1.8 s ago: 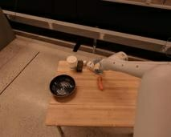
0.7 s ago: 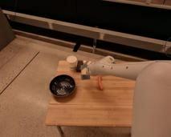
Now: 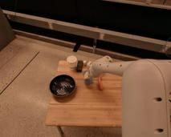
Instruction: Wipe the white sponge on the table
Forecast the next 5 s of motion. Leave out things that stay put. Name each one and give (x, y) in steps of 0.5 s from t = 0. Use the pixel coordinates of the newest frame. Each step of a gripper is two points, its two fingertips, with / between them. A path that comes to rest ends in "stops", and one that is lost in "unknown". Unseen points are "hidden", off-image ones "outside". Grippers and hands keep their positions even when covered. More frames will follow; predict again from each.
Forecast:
blue-gray sponge: (89, 81) (90, 82) (88, 80) (85, 78) (83, 76) (84, 79) (86, 81) (86, 81) (85, 81) (82, 82) (80, 85)
robot's right gripper: (87, 78)/(91, 78) (88, 78)/(92, 77) (86, 77)/(90, 76) (83, 75)/(87, 75) (81, 74)/(85, 74) (83, 78)/(87, 78) (84, 79)/(88, 78) (84, 79)/(88, 78) (82, 79)/(86, 78) (79, 80)/(83, 79) (77, 83)/(81, 82)

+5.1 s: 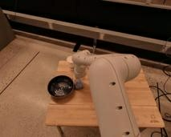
blue-gray sponge: (79, 85) (81, 90) (87, 89) (96, 86) hidden hidden hidden hidden hidden (79, 89) (80, 91)
black bowl: (61, 87) (61, 87) (61, 87) (61, 87) (61, 87) (61, 87) (61, 87) (60, 88) (58, 89) stops
robot's right gripper: (77, 84)/(81, 83) (81, 89)/(86, 88) (92, 86)/(96, 86) (94, 82)/(99, 82) (91, 78)/(95, 77) (82, 76)/(86, 75) (76, 80)/(80, 78) (74, 81)/(78, 80) (77, 84)/(81, 83) (79, 87)/(83, 86) (80, 88)/(84, 89)

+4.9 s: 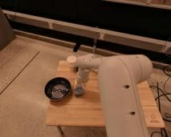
blue-gray sponge: (79, 92) (85, 91) hidden hidden hidden hidden hidden (75, 81) (74, 83) (76, 86) (78, 88)
robot's right gripper: (79, 89)/(83, 89) (86, 88)/(90, 89) (95, 87)/(99, 87) (94, 80)/(98, 79) (87, 78)/(91, 76) (82, 76)/(86, 74) (76, 77)/(80, 75) (73, 78)/(77, 77) (73, 81)/(78, 80) (76, 84)/(80, 84) (77, 87)/(82, 86)

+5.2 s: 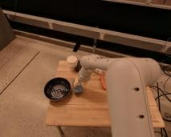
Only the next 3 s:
blue-gray sponge: (79, 89) (81, 92) (87, 92) (90, 91) (94, 88) hidden hidden
robot's right gripper: (78, 88)/(82, 88) (81, 91)/(85, 90) (88, 90)/(92, 90) (93, 88)/(98, 88) (95, 85)/(100, 84) (89, 78)/(93, 77) (84, 77)/(88, 76)

